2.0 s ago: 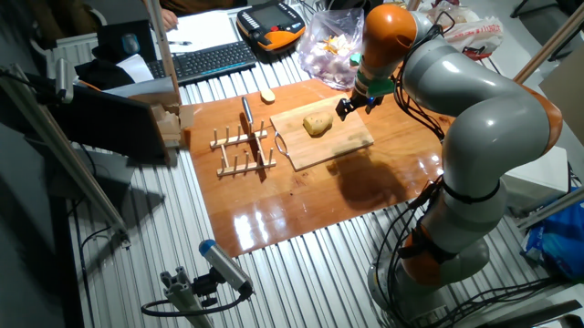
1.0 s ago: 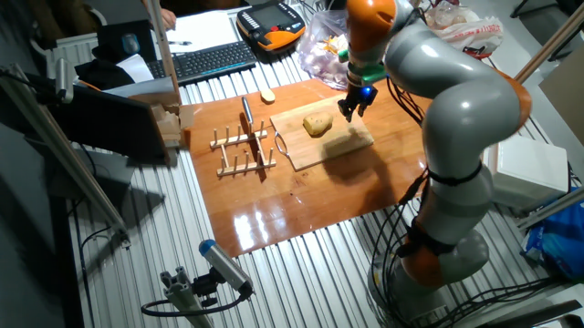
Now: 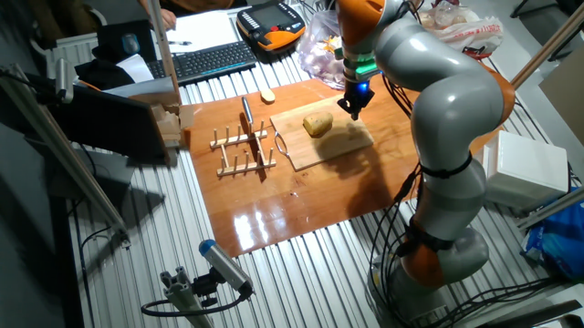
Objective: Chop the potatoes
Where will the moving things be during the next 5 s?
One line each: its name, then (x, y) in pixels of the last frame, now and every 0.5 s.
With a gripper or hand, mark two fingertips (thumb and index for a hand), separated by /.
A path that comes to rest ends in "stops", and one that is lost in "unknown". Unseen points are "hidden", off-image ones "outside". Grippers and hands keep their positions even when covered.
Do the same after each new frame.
gripper: (349, 120)/(354, 118) (351, 119)/(351, 119) (351, 119)/(351, 119) (351, 119)/(351, 119) (351, 119)/(351, 119) (351, 119)/(351, 119) (351, 118)/(351, 118) (349, 117)/(349, 117) (335, 117)/(335, 117) (321, 134)/(321, 134) (306, 138)/(306, 138)

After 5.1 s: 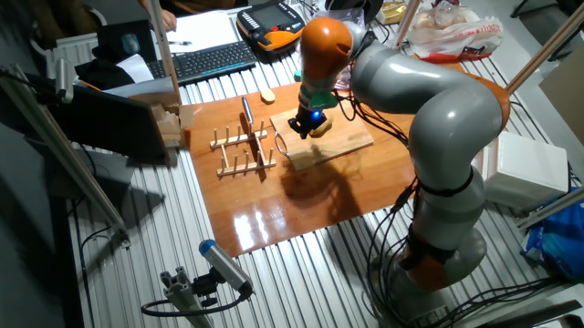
gripper: (302, 137)/(302, 137) (302, 137)/(302, 137) (301, 137)/(301, 137) (286, 128)/(286, 128) (267, 128)/(267, 128) (253, 134)/(260, 133) (250, 136)/(258, 135) (250, 137)/(257, 135) (252, 139)/(260, 136) (256, 138)/(258, 137) (257, 137)/(258, 137)

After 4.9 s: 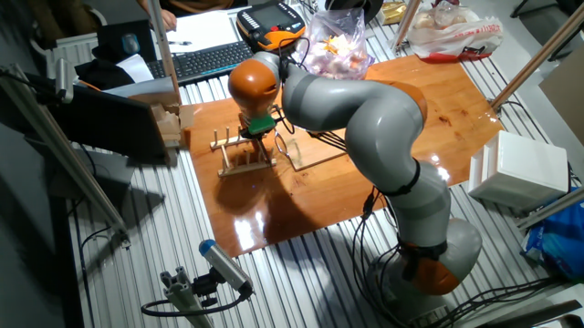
steel kitchen cleaver: (258, 137) (258, 135) (262, 132) (273, 126) (287, 120) (296, 118) (297, 118) (298, 117) (302, 113) (312, 108) (319, 105)
gripper: (256, 138)/(258, 137) (257, 137)/(258, 136) (261, 133)/(262, 133) (276, 128)/(276, 128) (286, 118)/(287, 118) (297, 118)/(297, 118) (296, 118)/(296, 118) (296, 118)/(297, 118) (299, 114)/(300, 114) (311, 107)/(311, 107) (315, 105)/(316, 105)

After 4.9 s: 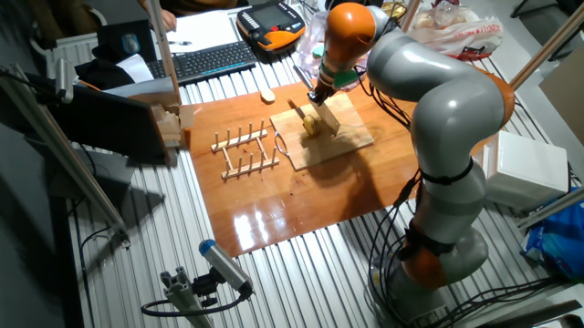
steel kitchen cleaver: (319, 105) (315, 107) (312, 110) (311, 110) (311, 110) (311, 111) (311, 112) (310, 113) (309, 114) (308, 116) (306, 118)
gripper: (316, 104)/(317, 104) (312, 107)/(312, 107) (310, 109)/(310, 109) (309, 111)/(310, 111) (309, 111)/(310, 111) (310, 111)/(310, 111) (309, 112)/(309, 112) (308, 113)/(308, 113) (307, 115)/(307, 115) stops

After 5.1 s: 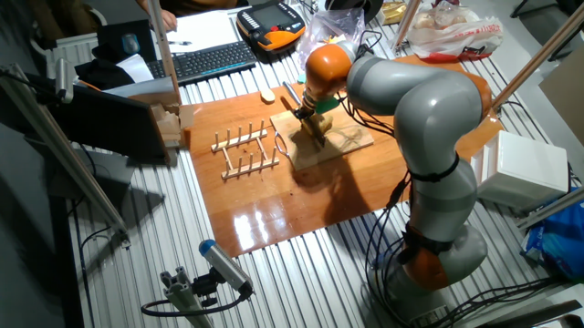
steel kitchen cleaver: (306, 118) (305, 118) (302, 115) (296, 119) (295, 120) (296, 123) (297, 122) (290, 120) (274, 121) (255, 125) (250, 127)
gripper: (303, 118)/(304, 118) (303, 119)/(303, 119) (300, 115)/(301, 115) (293, 117)/(294, 117) (293, 119)/(294, 119) (294, 121)/(294, 121) (294, 121)/(294, 121) (288, 120)/(288, 120) (271, 119)/(272, 119) (254, 124)/(254, 124) (251, 128)/(251, 128)

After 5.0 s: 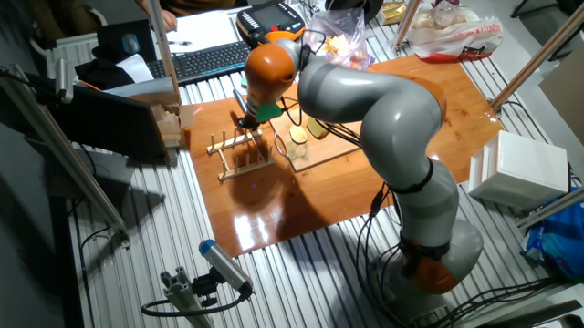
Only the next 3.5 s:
human hand: (176, 22)/(174, 30) (176, 22)/(174, 30) (176, 22)/(174, 30) (176, 22)/(174, 30) (176, 22)/(174, 30) (176, 22)/(174, 30) (181, 19)/(178, 29) (187, 15)/(182, 28)
gripper: (251, 128)/(251, 128) (254, 130)/(254, 130) (252, 132)/(261, 129) (251, 133)/(264, 130) (252, 135)/(264, 131) (253, 134)/(265, 129) (260, 128)/(272, 124) (278, 113)/(281, 112)

